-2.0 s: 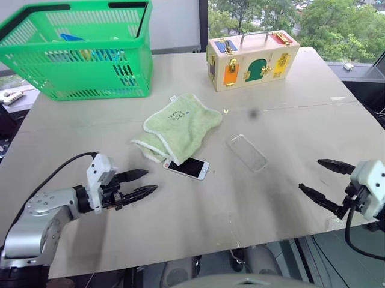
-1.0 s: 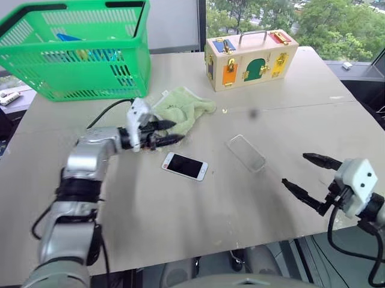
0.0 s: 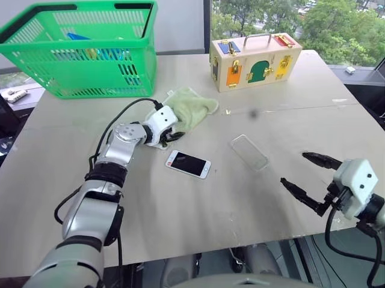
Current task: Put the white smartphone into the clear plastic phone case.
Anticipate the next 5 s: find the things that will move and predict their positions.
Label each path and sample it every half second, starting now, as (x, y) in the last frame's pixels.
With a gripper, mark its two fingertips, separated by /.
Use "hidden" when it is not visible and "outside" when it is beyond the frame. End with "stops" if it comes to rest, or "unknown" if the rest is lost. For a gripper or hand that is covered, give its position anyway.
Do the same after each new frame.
light green towel: (183, 115) (136, 116) (110, 127) (111, 129) (110, 131) (113, 131) (109, 132) (107, 133) (103, 134) (104, 133) (98, 135)
white smartphone: (188, 164) (183, 165) (186, 165) (186, 165) (186, 165) (215, 187) (242, 185) (241, 185) (239, 184) (240, 184) (237, 185)
clear plastic phone case: (249, 152) (244, 152) (247, 153) (247, 153) (246, 153) (250, 153) (248, 153) (247, 152) (244, 152) (246, 152) (212, 137)
left gripper: (182, 131)/(185, 133) (131, 120)/(133, 125) (117, 128)/(130, 136) (185, 149)/(187, 173) (186, 151)/(183, 175) (213, 175)/(208, 197) (239, 169)/(235, 195) (228, 156)/(226, 180) (213, 139)/(214, 163) (189, 150)/(194, 175) (167, 157)/(174, 180)
right gripper: (302, 154)/(280, 179) (289, 143)/(270, 173) (275, 140)/(260, 175) (282, 152)/(266, 186) (285, 159)/(269, 193) (289, 156)/(272, 189) (292, 156)/(274, 188) (282, 153)/(263, 179) (269, 148)/(251, 167) (250, 152)/(242, 160) (212, 144)/(209, 149)

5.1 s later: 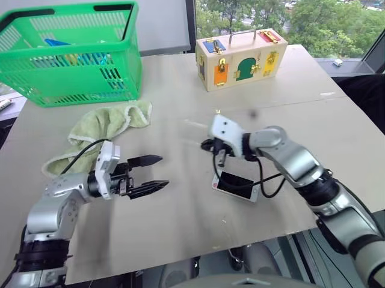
light green towel: (96, 136) (101, 134) (102, 134) (101, 134) (102, 134) (107, 132) (112, 130) (111, 130) stops
white smartphone: (236, 185) (238, 186) (239, 186) (238, 185) (238, 185) (242, 186) (261, 188) (281, 192) (276, 198) stops
clear plastic phone case: (203, 134) (189, 152) (185, 160) (180, 165) (177, 172) (183, 172) (203, 168) (227, 167) (233, 167) stops
left gripper: (163, 158)/(170, 181) (166, 158)/(173, 181) (179, 157)/(184, 179) (182, 168)/(184, 179) (177, 180)/(178, 183) (182, 181)/(182, 184) (203, 177)/(203, 180) (229, 175)/(229, 178) (233, 167)/(235, 177) (218, 158)/(223, 180) (200, 165)/(205, 189)
right gripper: (203, 142)/(201, 146) (198, 145)/(195, 163) (216, 154)/(213, 183) (236, 167)/(230, 196) (238, 171)/(231, 197) (238, 174)/(232, 198) (258, 175)/(252, 197) (281, 174)/(276, 189) (280, 179)/(276, 194) (279, 183)/(272, 210) (276, 185)/(269, 209)

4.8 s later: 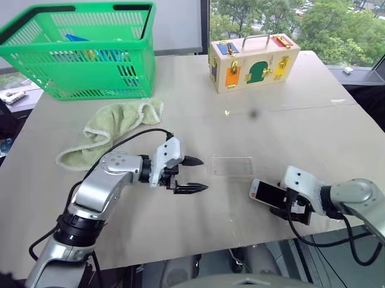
white smartphone: (274, 196) (273, 197) (251, 167) (241, 164) (239, 166) (238, 170) (236, 175) (234, 176) (233, 176) (233, 177) (231, 178)
clear plastic phone case: (231, 167) (231, 167) (232, 167) (231, 167) (232, 167) (231, 170) (228, 175) stops
left gripper: (204, 163)/(209, 187) (194, 168)/(200, 193) (189, 174)/(195, 199) (186, 177)/(193, 201) (187, 175)/(195, 198) (188, 173)/(196, 196) (189, 173)/(197, 196) (190, 170)/(198, 193) stops
right gripper: (277, 184)/(269, 209) (274, 186)/(268, 208) (251, 157)/(249, 178) (242, 154)/(240, 174) (241, 156)/(239, 176) (239, 160)/(237, 180) (235, 165)/(232, 187) (230, 161)/(227, 168) (239, 155)/(237, 159) (244, 161)/(242, 165) (235, 159)/(233, 163)

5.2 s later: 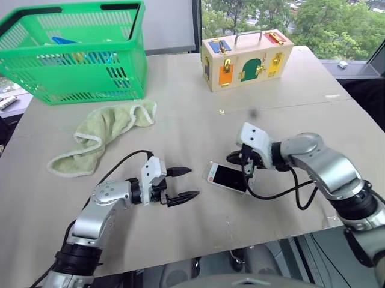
light green towel: (102, 135) (103, 135) (103, 136) (103, 136) (104, 135) (106, 134) (104, 135) (101, 136) (103, 135) (106, 134) (112, 132)
white smartphone: (231, 178) (232, 179) (232, 179) (232, 180) (232, 180) (233, 181) (227, 175) (223, 167) (221, 164) (223, 164) (227, 163)
clear plastic phone case: (226, 176) (227, 177) (227, 177) (228, 177) (228, 177) (229, 178) (227, 176) (223, 169) (221, 165) (223, 165) (227, 165)
left gripper: (192, 170)/(200, 192) (189, 169)/(198, 191) (186, 170)/(196, 191) (193, 163)/(198, 176) (200, 159)/(202, 164) (206, 163)/(208, 169) (203, 165)/(206, 170) (197, 167)/(200, 171) (194, 166)/(198, 171) (192, 166)/(195, 171) (198, 165)/(201, 170)
right gripper: (228, 156)/(226, 159) (221, 158)/(219, 161) (218, 162)/(216, 165) (242, 164)/(240, 167) (264, 177)/(262, 180) (264, 190)/(262, 193) (250, 177)/(248, 181) (246, 160)/(244, 163) (243, 155)/(241, 157) (239, 154)/(237, 156) (239, 153)/(238, 156)

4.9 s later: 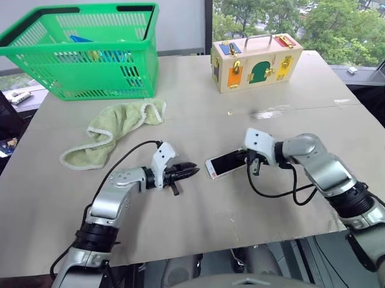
light green towel: (112, 131) (111, 133) (111, 133) (108, 133) (105, 134) (104, 135) (103, 135) (103, 136) (103, 136) (103, 136) (107, 137)
left gripper: (197, 164)/(200, 169) (202, 167)/(205, 172) (205, 168)/(208, 173) (202, 168)/(205, 173) (199, 168)/(202, 173) (198, 168)/(200, 172) (197, 168)/(199, 172) (200, 167)/(203, 171) (209, 165)/(211, 168) (215, 163)/(217, 166) (214, 166)/(216, 169)
right gripper: (237, 154)/(235, 157) (249, 151)/(247, 153) (248, 152)/(246, 155) (246, 151)/(244, 153) (244, 149)/(242, 152) (240, 149)/(238, 152) (234, 154)/(232, 157) stops

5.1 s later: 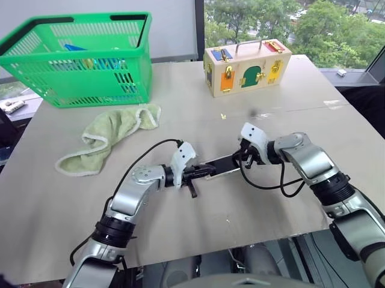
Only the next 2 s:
left gripper: (214, 166)/(216, 170) (214, 168)/(215, 171) (214, 169)/(215, 172) (205, 152)/(213, 159) (199, 139)/(212, 150)
right gripper: (234, 154)/(232, 157) (234, 157)/(232, 160) (238, 163)/(236, 166) (246, 150)/(238, 164) (254, 141)/(241, 163)

